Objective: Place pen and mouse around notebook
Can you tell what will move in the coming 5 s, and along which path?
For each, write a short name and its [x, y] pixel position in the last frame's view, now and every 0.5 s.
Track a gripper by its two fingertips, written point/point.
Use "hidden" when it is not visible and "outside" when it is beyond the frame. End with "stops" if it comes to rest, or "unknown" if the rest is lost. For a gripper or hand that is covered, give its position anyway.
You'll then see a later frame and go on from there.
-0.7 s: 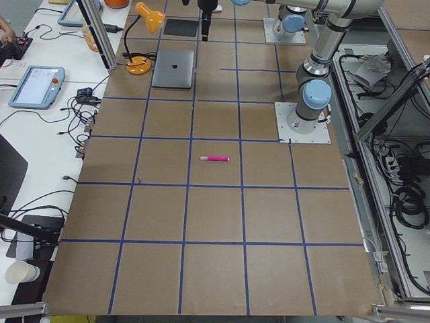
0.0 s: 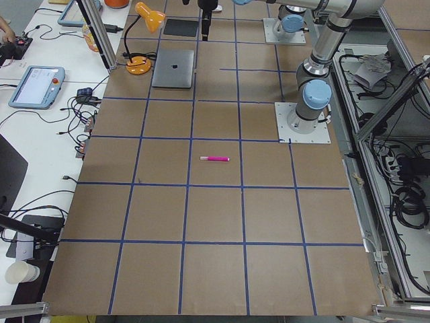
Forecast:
pink pen: [215, 159] [215, 159] [215, 159] [215, 159] [215, 159] [215, 159] [215, 159] [214, 145] [214, 126] [214, 95] [215, 80]
white computer mouse: [214, 8] [214, 8] [214, 8] [214, 8] [214, 8] [214, 8] [214, 8] [214, 8] [213, 7] [212, 4] [204, 7]
right gripper: [205, 41]/[205, 37] [207, 54]/[207, 49] [208, 67]/[208, 62] [209, 96]/[209, 91] [209, 140]/[211, 135] [211, 160]/[212, 154] [214, 163]/[214, 157] [216, 149]/[215, 144] [218, 129]/[215, 125] [217, 96]/[214, 93] [217, 80]/[213, 79]

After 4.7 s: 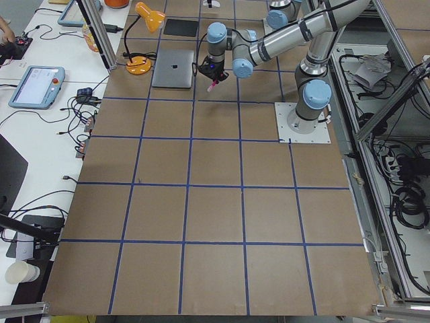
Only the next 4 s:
pink pen: [214, 83] [215, 78] [215, 74] [216, 69] stops
white computer mouse: [211, 3] [200, 10] [189, 16] [178, 22] [177, 26] stops
right gripper: [217, 83]/[213, 81] [217, 78]/[213, 77] [217, 73]/[213, 72] [218, 68]/[213, 67] [219, 59]/[215, 58] [213, 54]/[211, 51] [209, 50]/[209, 46] [207, 47]/[207, 43] [205, 50]/[205, 46]
left gripper: [210, 7]/[210, 2] [198, 13]/[198, 8] [187, 19]/[187, 14] [175, 25]/[175, 19] [175, 28]/[175, 22] [177, 19]/[177, 13] outside outside outside

